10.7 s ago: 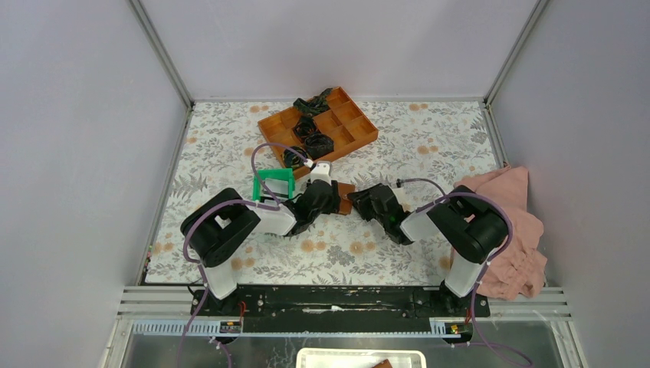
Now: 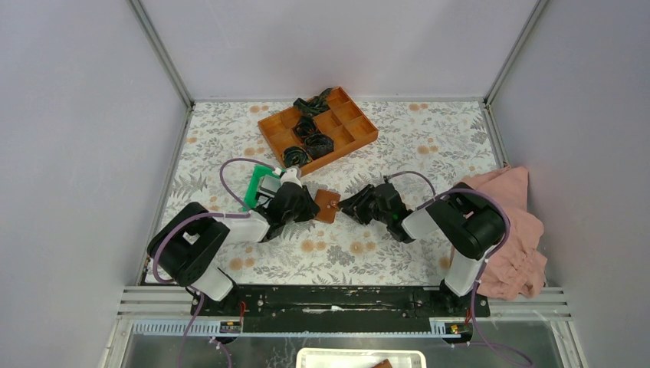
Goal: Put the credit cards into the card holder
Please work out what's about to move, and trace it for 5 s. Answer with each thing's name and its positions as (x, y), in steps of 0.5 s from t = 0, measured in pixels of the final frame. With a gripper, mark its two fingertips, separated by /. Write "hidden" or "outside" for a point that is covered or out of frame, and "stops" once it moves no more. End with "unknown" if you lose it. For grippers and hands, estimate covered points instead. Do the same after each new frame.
robot's right gripper: (339, 203)/(343, 208) (336, 201)/(339, 206) (333, 200)/(337, 204) (335, 200)/(338, 205) (336, 200)/(339, 206) (332, 199)/(335, 204) (328, 198)/(330, 202) (327, 198)/(330, 202) (327, 200)/(331, 203) (331, 201)/(335, 204) (336, 202)/(339, 206)

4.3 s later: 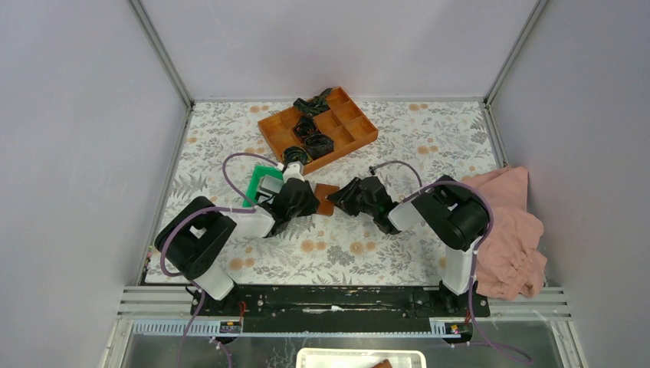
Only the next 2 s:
brown leather card holder: (325, 199) (330, 200) (334, 200) (337, 200) (340, 200)
robot's left gripper: (315, 203)/(320, 202) (320, 203)/(324, 203) (324, 202)/(328, 201) (328, 202)/(332, 201) (329, 202)/(333, 202)
robot's right gripper: (329, 200)/(333, 204) (334, 202)/(338, 205) (337, 203)/(341, 207) (340, 210)/(344, 215) (346, 215)/(350, 221)

